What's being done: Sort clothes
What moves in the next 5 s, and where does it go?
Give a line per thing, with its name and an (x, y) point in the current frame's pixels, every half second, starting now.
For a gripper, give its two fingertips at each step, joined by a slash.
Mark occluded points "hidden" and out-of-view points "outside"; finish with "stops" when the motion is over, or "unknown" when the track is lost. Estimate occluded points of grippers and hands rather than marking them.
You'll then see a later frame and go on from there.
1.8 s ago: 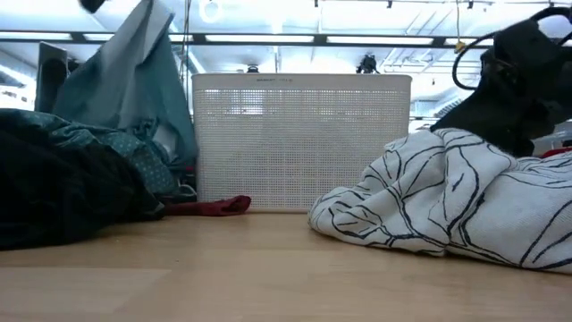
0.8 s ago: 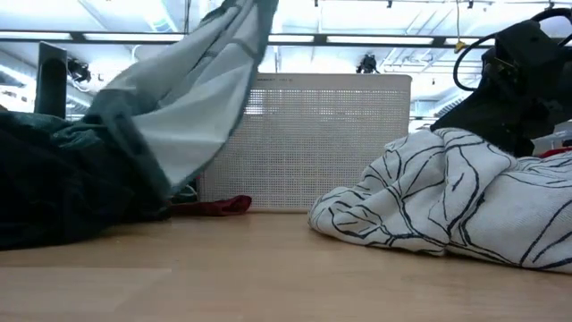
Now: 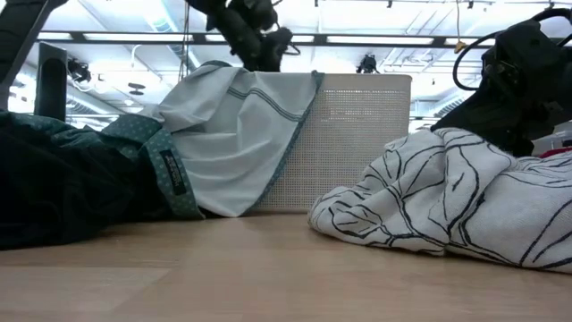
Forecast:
teal dotted shirt: (183, 139) (183, 139) (183, 139) (183, 139) (183, 139) (183, 139) (183, 139) (183, 139) (185, 138) (187, 116) (209, 93)
robot's left gripper: (286, 97)/(286, 96) (281, 107)/(287, 101) (259, 84)/(265, 79) (231, 15)/(234, 7) (176, 45)/(179, 38) (172, 87)/(177, 81) (162, 93)/(167, 88) (146, 137)/(150, 134) (173, 135)/(173, 135) (209, 39)/(209, 39) outside

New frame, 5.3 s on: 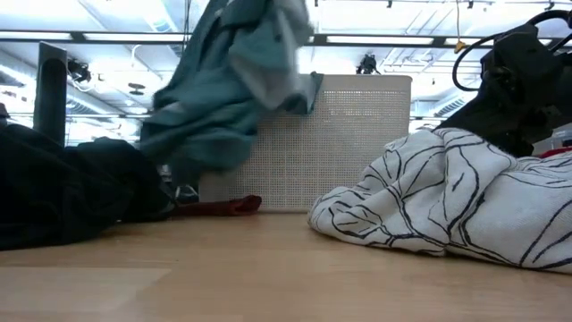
teal dotted shirt: (228, 85) (249, 66) (267, 51) (283, 53) (301, 110) (299, 143) hidden hidden hidden hidden hidden
robot's left gripper: outside outside outside outside (294, 39)/(294, 39) (298, 114)/(298, 114) (304, 151)/(304, 150) (318, 138)/(324, 132) (320, 106)/(328, 95) (271, 77)/(279, 68) (239, 25)/(244, 12)

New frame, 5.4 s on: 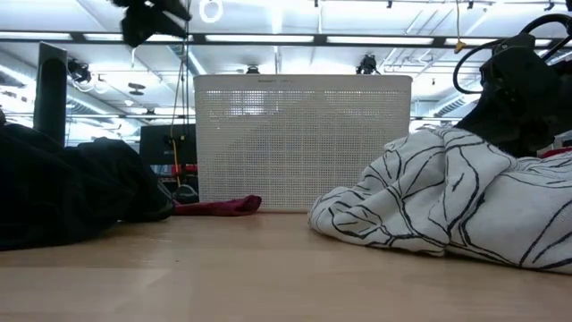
small black garment: (58, 186) (58, 186) (58, 186) (58, 186) (58, 191) (69, 184) (110, 132) (164, 61) (205, 35) (246, 10) (275, 64)
large black garment with tag: (94, 185) (94, 185) (94, 185) (94, 185) (92, 185) (98, 182) (103, 178) (91, 180) (95, 182) (99, 185) (100, 185)
robot's left gripper: (189, 37)/(191, 21) (120, 92)/(122, 76) (64, 124)/(65, 108) (58, 144)/(58, 125) (51, 189)/(51, 182) (75, 182)/(75, 181) (151, 80)/(151, 80) outside outside outside (281, 25)/(282, 24)

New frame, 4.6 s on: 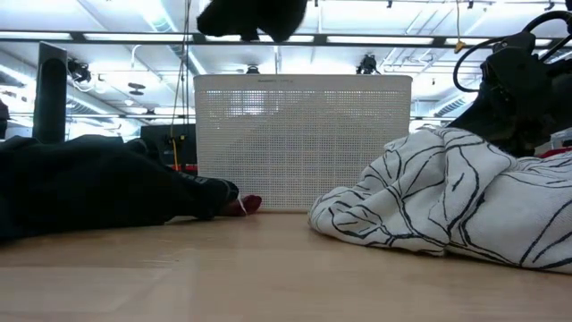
small black garment: (255, 4) (275, 64) hidden hidden hidden hidden hidden hidden hidden hidden hidden
robot's left gripper: outside (279, 41)/(282, 41) (267, 43)/(271, 43) outside outside (188, 42)/(189, 36) (197, 56)/(198, 49) (177, 59)/(178, 49) (157, 105)/(158, 98) (146, 156)/(147, 152) (128, 192)/(128, 192)

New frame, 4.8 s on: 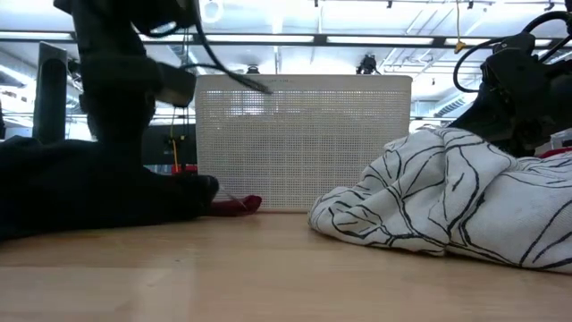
large black garment with tag: (97, 189) (101, 184) (139, 157) (230, 114) (274, 52) (267, 66) (261, 80) (273, 130) hidden hidden hidden
white perforated laundry basket: (302, 143) (302, 143) (302, 143) (302, 143) (302, 143) (302, 143) (302, 143) (302, 143) (302, 143) (319, 143) (320, 143)
robot's left gripper: (132, 184)/(133, 183) (160, 146)/(160, 146) (214, 49)/(214, 49) outside outside outside outside (286, 64)/(286, 64) (290, 138)/(290, 138) (302, 171)/(306, 170) (313, 126)/(319, 123)

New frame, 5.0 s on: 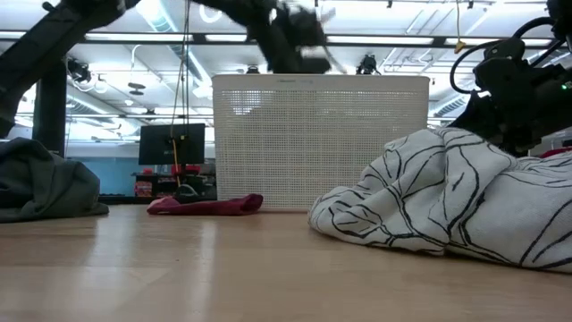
gray garment: (43, 184) (43, 184) (43, 184) (43, 184) (43, 185) (44, 189) (58, 184) (147, 143) (195, 80) (258, 41) (298, 61)
robot's left gripper: (313, 126)/(319, 123) (296, 48)/(301, 42) (204, 37)/(206, 25) (97, 82)/(99, 71) (52, 130)/(53, 123) (34, 165)/(37, 159) (57, 168)/(57, 168) (151, 56)/(151, 56) outside outside outside

